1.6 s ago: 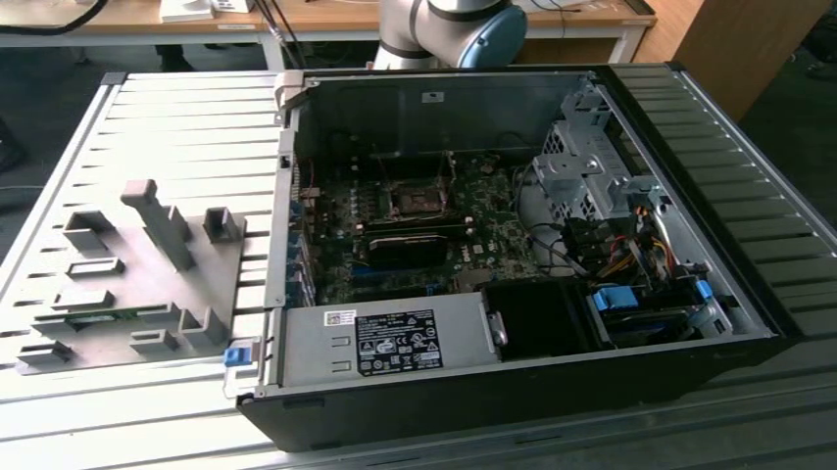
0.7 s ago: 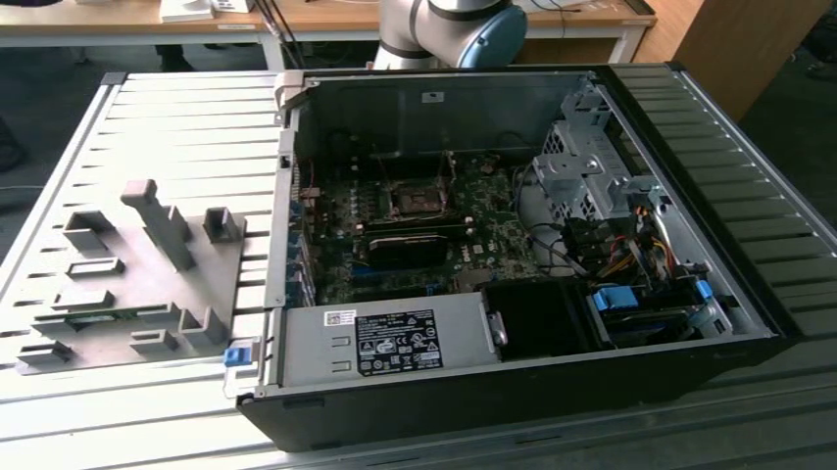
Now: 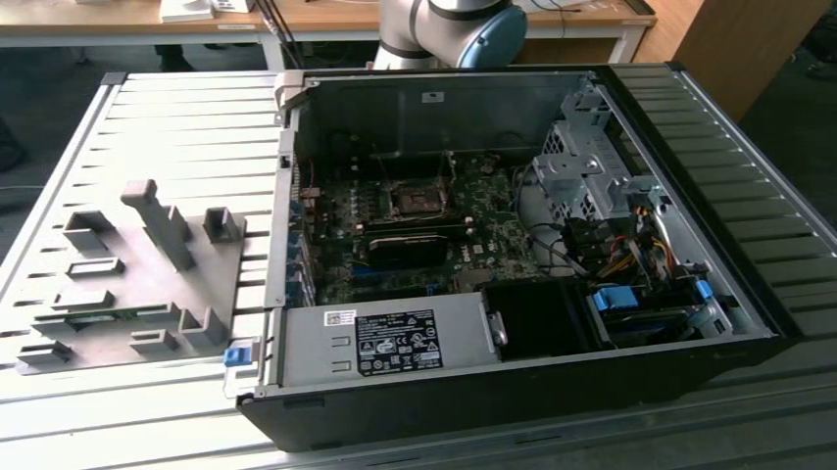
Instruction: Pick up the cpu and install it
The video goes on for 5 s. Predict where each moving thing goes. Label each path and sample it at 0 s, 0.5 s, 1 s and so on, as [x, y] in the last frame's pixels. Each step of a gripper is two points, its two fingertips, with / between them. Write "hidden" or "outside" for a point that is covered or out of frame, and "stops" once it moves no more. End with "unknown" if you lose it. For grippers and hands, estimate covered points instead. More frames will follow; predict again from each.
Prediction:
gripper: outside outside outside outside outside outside outside outside outside [2, 142]/outside [5, 141]/outside

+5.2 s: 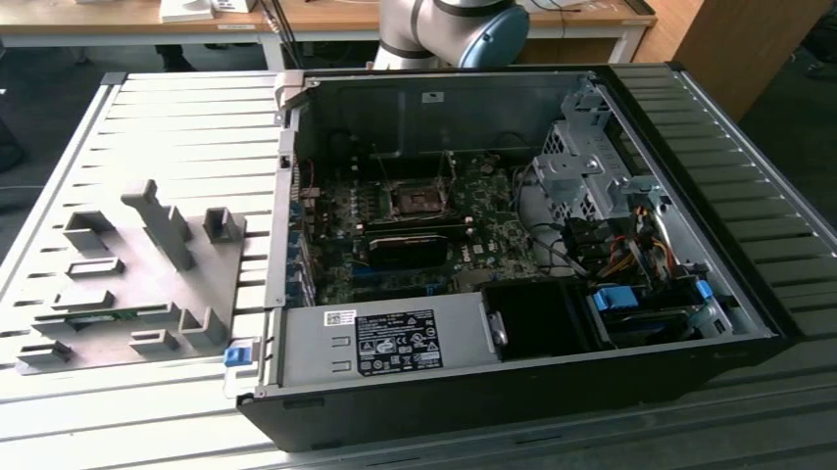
gripper: [6, 141]/outside [10, 141]/outside [14, 140]/outside [20, 140]/outside [25, 139]/outside [31, 139]/outside [37, 139]/outside [43, 138]/outside [49, 138]/outside [56, 137]/outside [64, 137]/[3, 139]

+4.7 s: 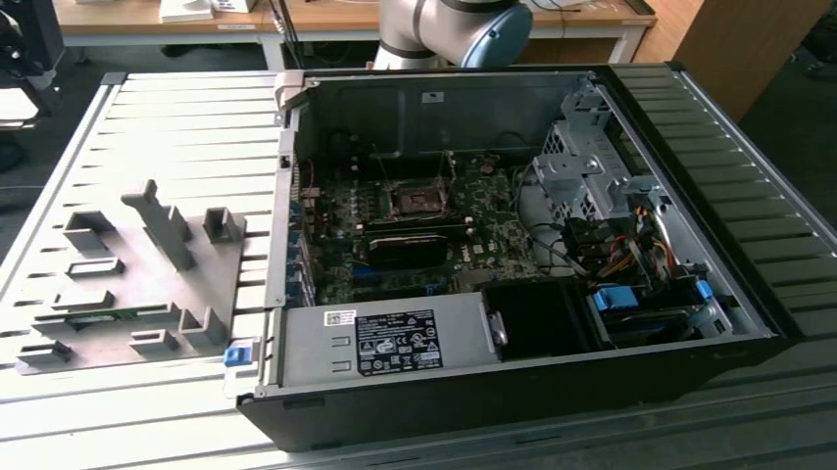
square silver cpu: [10, 106] [19, 106] [28, 106] [37, 106] [47, 106] [56, 106] [67, 105] [80, 105] [92, 103] [103, 101] [114, 99]
gripper: [59, 137]/outside [67, 137]/[6, 139] [75, 136]/[14, 138] [84, 135]/[23, 137] [92, 135]/[32, 137] [101, 134]/[41, 136] [111, 134]/[52, 136] [124, 132]/[65, 134] [134, 130]/[76, 132] [144, 128]/[86, 129] [156, 126]/[99, 128]

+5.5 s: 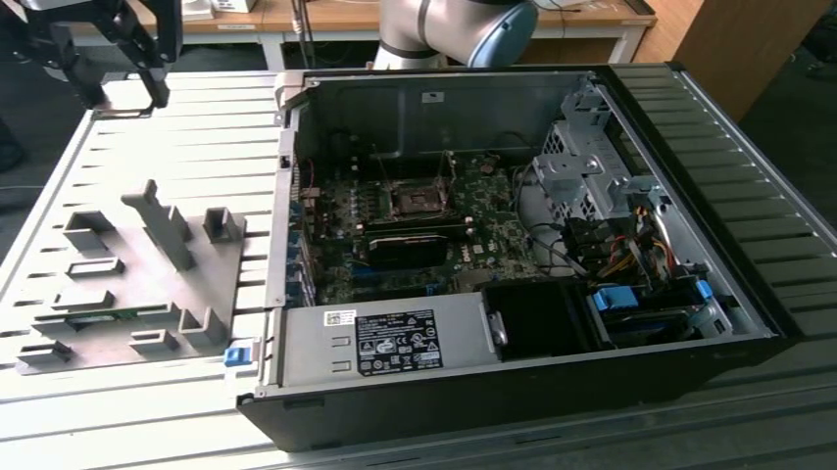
square silver cpu: [124, 98] [137, 97] [153, 96] [170, 95] [181, 95] [192, 95] [200, 95] [209, 95] [218, 95] [227, 94] [236, 94]
gripper: [166, 125]/[108, 127] [179, 124]/[122, 125] [194, 123]/[138, 124] [208, 122]/[153, 123] [219, 121]/[164, 123] [229, 121]/[174, 122] [237, 120]/[182, 121] [245, 119]/[191, 121] [254, 119]/[199, 120] [263, 118]/[209, 120] [271, 118]/[217, 119]

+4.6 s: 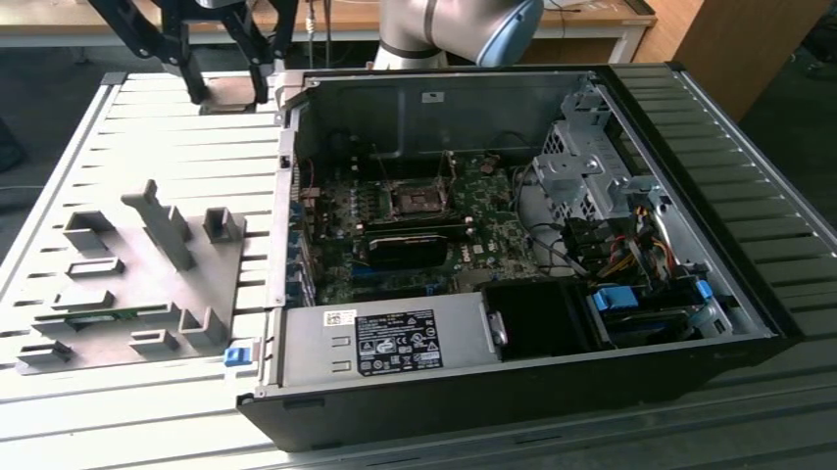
square silver cpu: [229, 94] [238, 94] [247, 94] [255, 93] [264, 93] [272, 93] [280, 93] [289, 92] [298, 91] [307, 90] [316, 88]
gripper: [264, 118]/[210, 119] [272, 118]/[219, 119] [280, 117]/[227, 118] [288, 117]/[235, 118] [297, 116]/[244, 117] [305, 116]/[253, 117] [313, 115]/[261, 116] [322, 115]/[269, 116] [330, 114]/[278, 115] [337, 112]/[286, 114] [346, 110]/[295, 112]

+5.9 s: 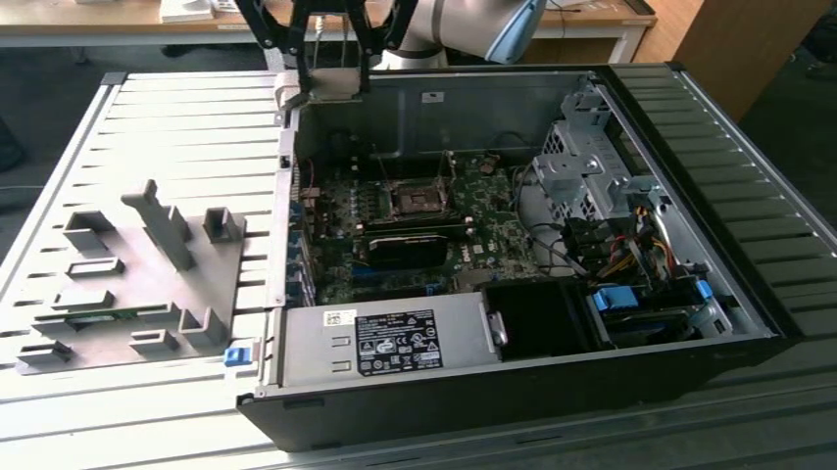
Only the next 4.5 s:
square silver cpu: [333, 85] [341, 82] [349, 80] [356, 78] [364, 76] [374, 72] [384, 69] [394, 65] [403, 62] [411, 61]
gripper: [363, 105]/[314, 106] [371, 103]/[322, 104] [377, 100]/[328, 101] [383, 98]/[334, 99] [390, 95]/[342, 96] [398, 91]/[351, 91] [406, 84]/[360, 85] [417, 80]/[372, 81] [427, 79]/[382, 79] [434, 78]/[389, 78]

